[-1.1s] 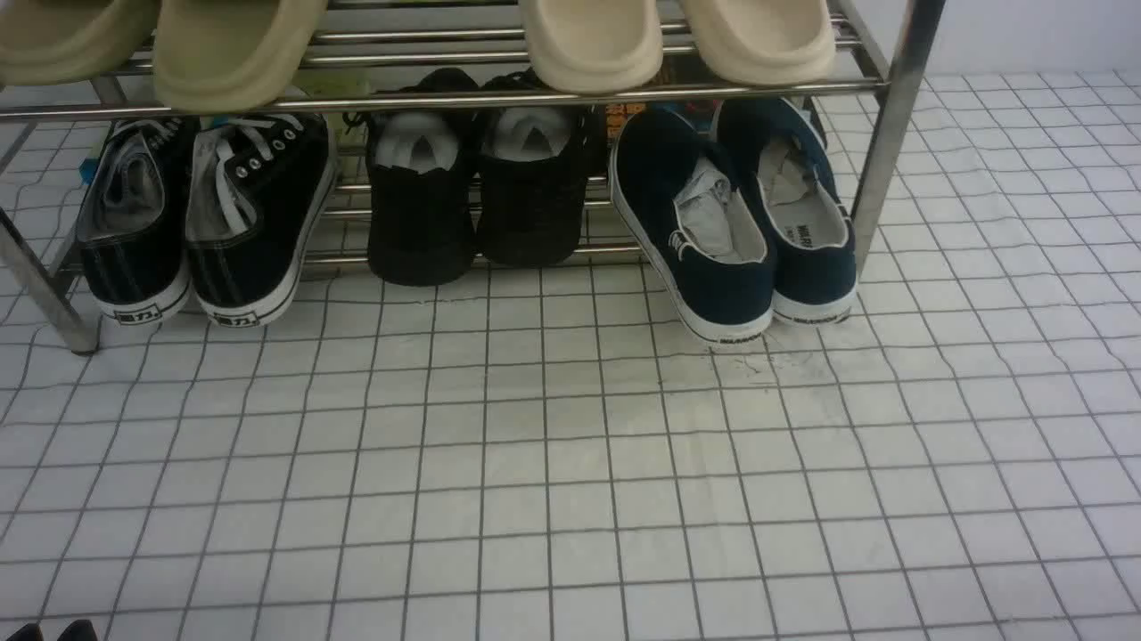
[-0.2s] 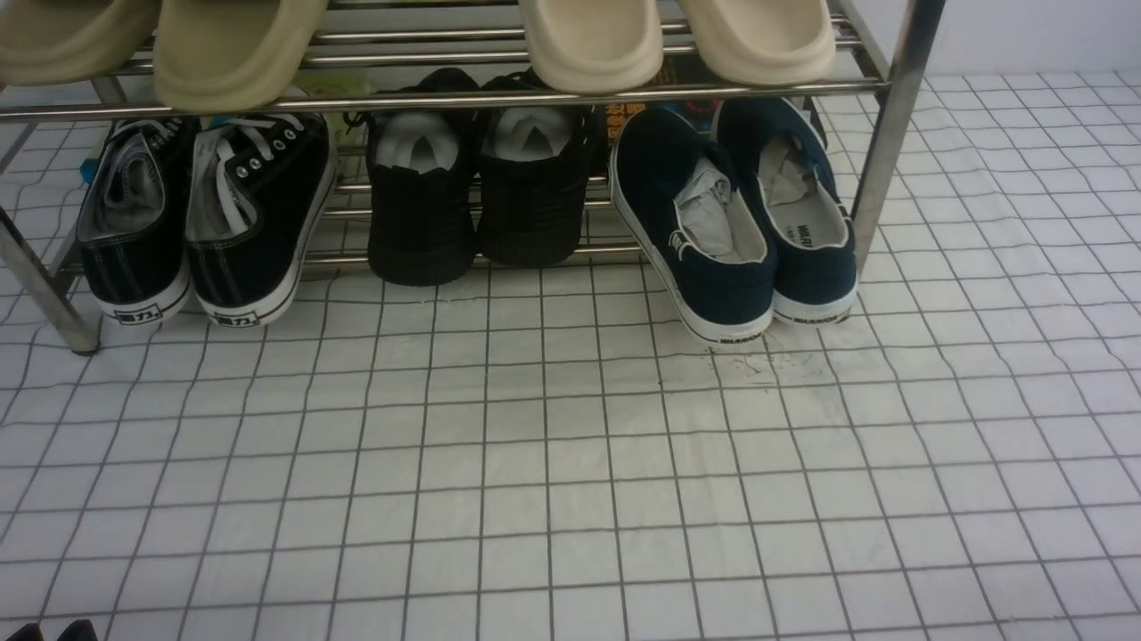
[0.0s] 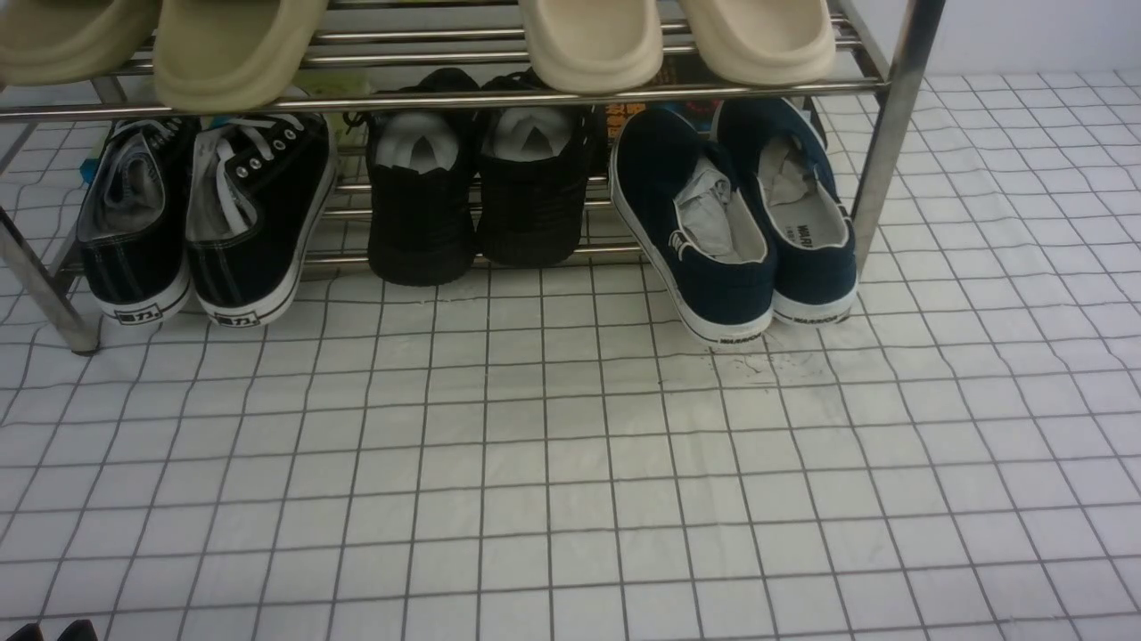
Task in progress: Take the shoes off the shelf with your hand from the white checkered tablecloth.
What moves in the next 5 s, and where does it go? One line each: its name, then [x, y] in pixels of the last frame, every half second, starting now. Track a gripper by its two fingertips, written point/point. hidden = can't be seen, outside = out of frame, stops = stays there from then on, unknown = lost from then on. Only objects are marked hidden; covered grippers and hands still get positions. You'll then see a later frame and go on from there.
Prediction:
navy slip-on shoe: [692, 223] [692, 223] [692, 223] [692, 223] [692, 223] [692, 223] [693, 268] [695, 331] [680, 375] [661, 402] [658, 429]
robot's right gripper: outside outside outside outside [883, 359]/[910, 353] [679, 265]/[733, 234] [669, 275]/[717, 248] [715, 309]/[721, 305] [624, 459]/[631, 456] [608, 439]/[624, 436] [695, 283]/[696, 282]

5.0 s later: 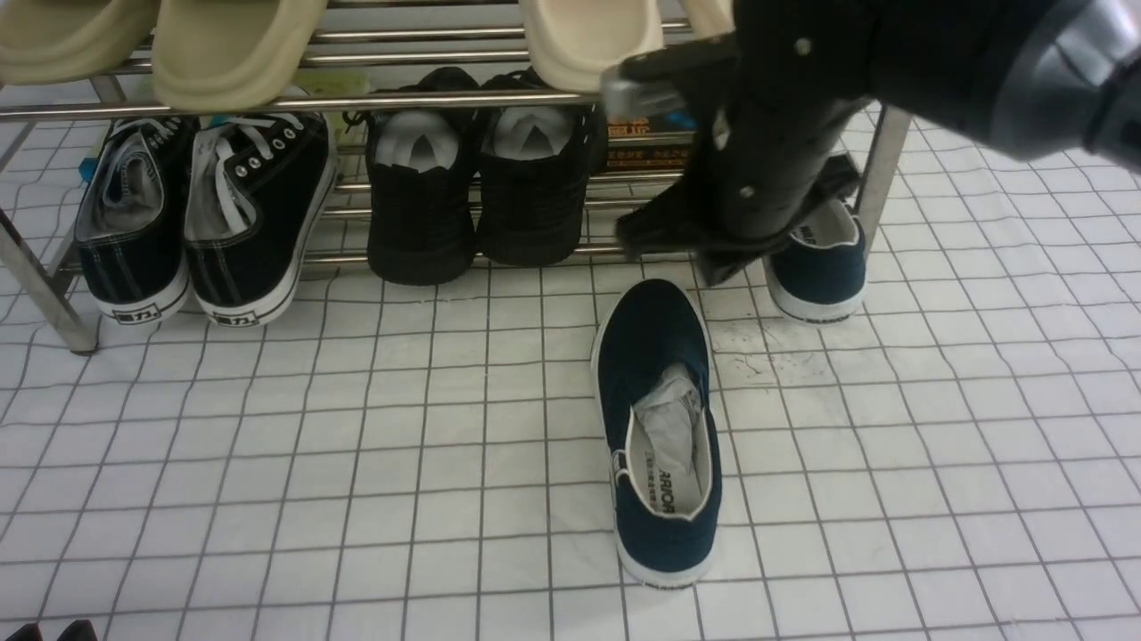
navy slip-on shoe: [788, 207] [788, 207] [788, 228] [789, 280] [789, 333] [786, 377] [781, 395] stops
robot's right gripper: [709, 273]/[712, 273] [760, 248]/[819, 218] [784, 264]/[787, 262] [829, 390]/[833, 388] [840, 394]/[845, 393] [739, 429]/[776, 421] [953, 343]/[955, 342] [1013, 487]/[1014, 486] [1029, 522]/[1032, 520] outside outside

